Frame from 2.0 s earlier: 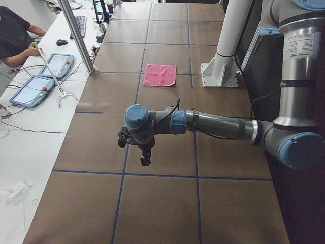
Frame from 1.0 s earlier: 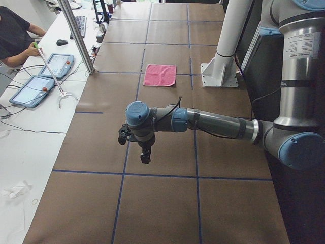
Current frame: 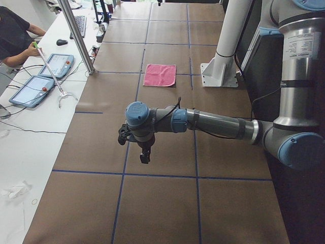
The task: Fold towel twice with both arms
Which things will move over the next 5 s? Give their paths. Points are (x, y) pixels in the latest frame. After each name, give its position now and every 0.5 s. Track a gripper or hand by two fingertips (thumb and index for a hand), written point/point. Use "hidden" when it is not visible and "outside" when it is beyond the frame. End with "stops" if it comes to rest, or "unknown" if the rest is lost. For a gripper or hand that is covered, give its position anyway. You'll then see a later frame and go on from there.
person's hand: (37, 47)/(42, 51) (37, 47)/(42, 51) (37, 47)/(42, 51) (38, 47)/(42, 51) outside outside (4, 10)/(5, 7) stops
robot's left gripper: (148, 160)/(152, 143) (145, 160)/(150, 142) (145, 158)/(150, 141) (145, 158)/(150, 141) (145, 157)/(150, 141) (145, 156)/(150, 140) (146, 156)/(151, 139) (145, 151)/(150, 135) (147, 122)/(148, 109) (157, 94)/(154, 84) (174, 84)/(169, 75)
robot's right gripper: (160, 7)/(162, 3) (162, 17)/(164, 13) (165, 35)/(167, 32) (170, 57)/(175, 52) (173, 64)/(178, 59) (172, 67)/(178, 63) (173, 67)/(177, 65) (175, 66)/(175, 66) (174, 62)/(175, 62) stops

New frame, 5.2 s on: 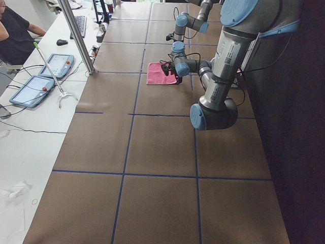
person's hand: (3, 9)/(3, 5) (3, 8)/(3, 4) (4, 8)/(4, 4) (4, 8)/(4, 4) (5, 8)/(5, 4) (5, 8)/(5, 4) (5, 8)/(5, 4) (4, 9)/(5, 6) (16, 26)/(18, 25) (35, 48)/(39, 52) (37, 48)/(40, 51)
robot's left gripper: (177, 84)/(172, 75) (178, 84)/(173, 76) (178, 85)/(173, 77) (178, 84)/(174, 78) (177, 82)/(177, 81) (177, 78)/(177, 78) (175, 73)/(175, 73) (163, 74)/(163, 74) (158, 77)/(158, 77) (156, 79)/(156, 79) (153, 80)/(151, 76)
robot's right gripper: (176, 61)/(177, 61) (177, 61)/(177, 61) (177, 61)/(177, 61) (177, 61)/(177, 61) (177, 61)/(177, 61) (177, 60)/(177, 60) (177, 56)/(177, 56) (165, 57)/(165, 57) (156, 58)/(156, 58) (154, 59)/(155, 58) (149, 58)/(155, 57)

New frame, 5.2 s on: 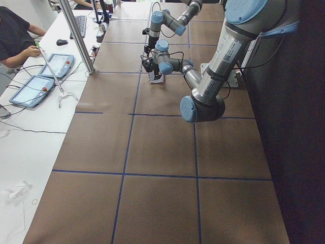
robot's left gripper: (155, 80)/(151, 73) (162, 81)/(157, 74) (167, 83)/(162, 77) (166, 85)/(161, 79) (162, 82)/(162, 82) (156, 80)/(156, 80) (155, 68)/(155, 68) (156, 61)/(156, 61) (162, 61)/(160, 59) (162, 58)/(159, 49) (154, 64)/(152, 53)
robot's right gripper: (149, 57)/(155, 55) (147, 49)/(153, 47) (146, 45)/(154, 42) (146, 44)/(154, 41) (147, 44)/(155, 41) (147, 41)/(155, 38) (149, 37)/(156, 34) (149, 37)/(157, 34) (149, 36)/(156, 33) (149, 35)/(156, 32) (149, 29)/(156, 26)

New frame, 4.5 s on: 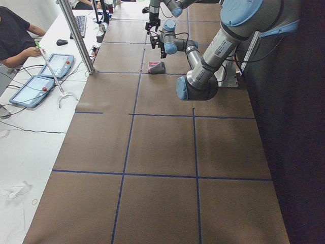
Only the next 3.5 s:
robot's left gripper: (161, 58)/(159, 48) (153, 65)/(151, 54) (138, 89)/(140, 77) (126, 122)/(134, 109) (122, 148)/(132, 135) (135, 169)/(143, 152) (140, 173)/(147, 155) (141, 169)/(146, 151)
robot's right gripper: (149, 35)/(156, 32) (149, 29)/(155, 25) (151, 19)/(155, 15) (156, 10)/(157, 5) (160, 4)/outside stops

